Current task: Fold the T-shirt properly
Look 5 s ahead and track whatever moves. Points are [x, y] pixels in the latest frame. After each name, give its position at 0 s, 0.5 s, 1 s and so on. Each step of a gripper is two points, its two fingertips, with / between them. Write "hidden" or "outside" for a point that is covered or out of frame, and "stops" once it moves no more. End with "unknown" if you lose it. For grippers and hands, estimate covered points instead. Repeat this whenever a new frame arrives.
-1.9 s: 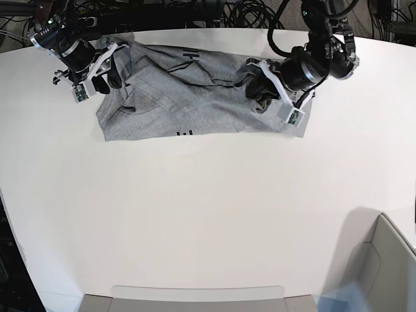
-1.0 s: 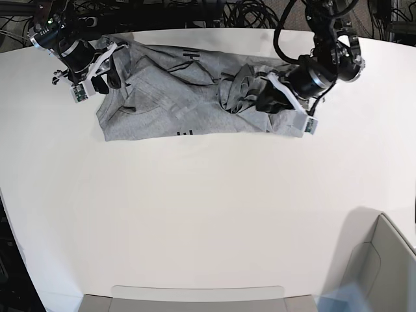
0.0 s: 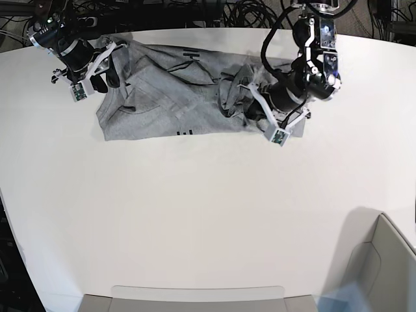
grey T-shirt with black lettering: [200, 94] [199, 94] [199, 94] [198, 91] [198, 90] [199, 90] [200, 90] [207, 90] [216, 94] [195, 102] [154, 114]
robot's left gripper: [248, 109]/[247, 109] [231, 115]/[231, 114] [251, 96]/[250, 96] [227, 56]/[226, 56] [233, 95]/[233, 95] [220, 85]/[219, 85] [221, 85]/[221, 84] [221, 83]/[221, 83] [221, 81]/[221, 81] [219, 89]/[219, 89] [228, 83]/[227, 83]
robot's right gripper: [115, 87]/[104, 91] [90, 95]/[80, 97] [83, 104]/[73, 106] [82, 106]/[72, 109] [85, 107]/[75, 109] [98, 95]/[92, 95] [127, 88]/[121, 88] [149, 88]/[142, 90] [169, 100]/[163, 103] [130, 120]/[128, 121] [77, 125]/[75, 125]

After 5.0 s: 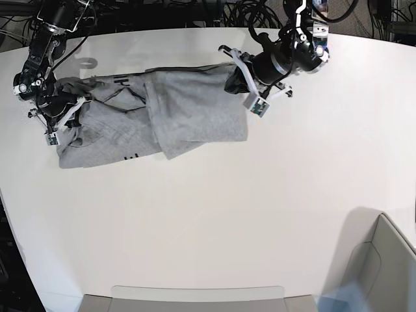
grey T-shirt with black lettering: [154, 114] [164, 113] [180, 112] [188, 112] [191, 111] [191, 111] [192, 113] [193, 113] [193, 113] [214, 110] [218, 108]
robot's left gripper: [228, 83]/[227, 83] [287, 86]/[287, 86] [296, 86]/[296, 86] [297, 85]/[297, 85] [297, 86]/[297, 85] [294, 85]/[294, 85] stops
robot's right gripper: [77, 125]/[75, 125] [115, 142]/[112, 143] [185, 129]/[183, 131] [218, 115]/[216, 117] [241, 111]/[233, 121] [162, 139]/[161, 139] [201, 135]/[201, 135] [232, 157]/[232, 157] [211, 115]/[211, 116] [242, 106]/[242, 106] [254, 117]/[253, 118]

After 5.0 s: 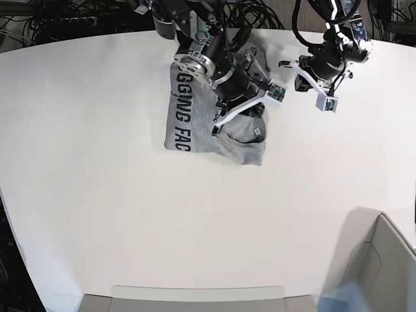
grey T-shirt with black lettering: [218, 108] [218, 108] [218, 108] [218, 108] [218, 108] [218, 108] [223, 108] [227, 110] [228, 111] [242, 114] [257, 117]
robot's left gripper: [293, 85]/[292, 85] [256, 79]/[249, 75] [252, 80]/[245, 76] [256, 83]/[248, 81] [253, 81]/[243, 78] [247, 77]/[237, 75] [254, 83]/[253, 83] [271, 89]/[270, 89] [276, 94]/[274, 94] [304, 111]/[303, 111] [316, 126]/[312, 127]
robot's right gripper: [254, 117]/[253, 118] [141, 145]/[141, 145] [127, 112]/[126, 112] [129, 107]/[126, 109] [129, 107]/[126, 108] [129, 107]/[127, 108] [129, 107]/[127, 108] [152, 109]/[150, 111] [198, 113]/[197, 114] [191, 106]/[191, 107] [190, 117]/[190, 117]

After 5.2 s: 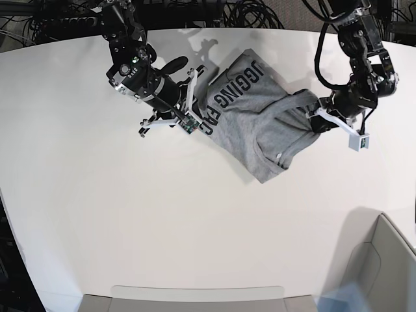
grey T-shirt with black lettering: [257, 117] [254, 116] [254, 116] [255, 118] [256, 135] [258, 150] [258, 151] [271, 158] [325, 160] [329, 159] [329, 159]
robot's left gripper: [315, 124]/[311, 124] [316, 123]/[308, 124] [302, 125]/[302, 125] [225, 70]/[224, 70] [238, 70]/[238, 70] [312, 128]/[311, 128] [274, 150]/[273, 150] [270, 145]/[269, 145] [327, 150]/[327, 150] [332, 146]/[331, 146] [359, 54]/[359, 54]
robot's right gripper: [193, 123]/[193, 124] [192, 120]/[189, 123] [171, 140]/[168, 143] [170, 143]/[167, 145] [204, 124]/[202, 127] [218, 105]/[216, 108] [147, 114]/[144, 116] [143, 104]/[140, 106] [143, 106]/[140, 108] [139, 85]/[135, 87] [127, 4]/[124, 6]

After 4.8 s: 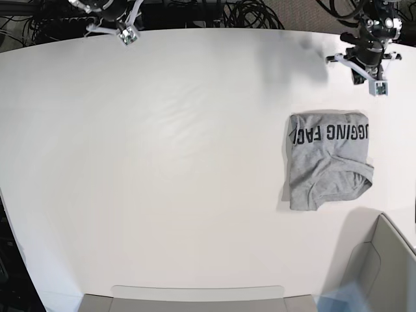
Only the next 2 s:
robot's left gripper: [349, 81]/[349, 81] [332, 4]/[331, 4] outside outside outside
robot's right gripper: [136, 32]/[132, 34] outside outside outside outside

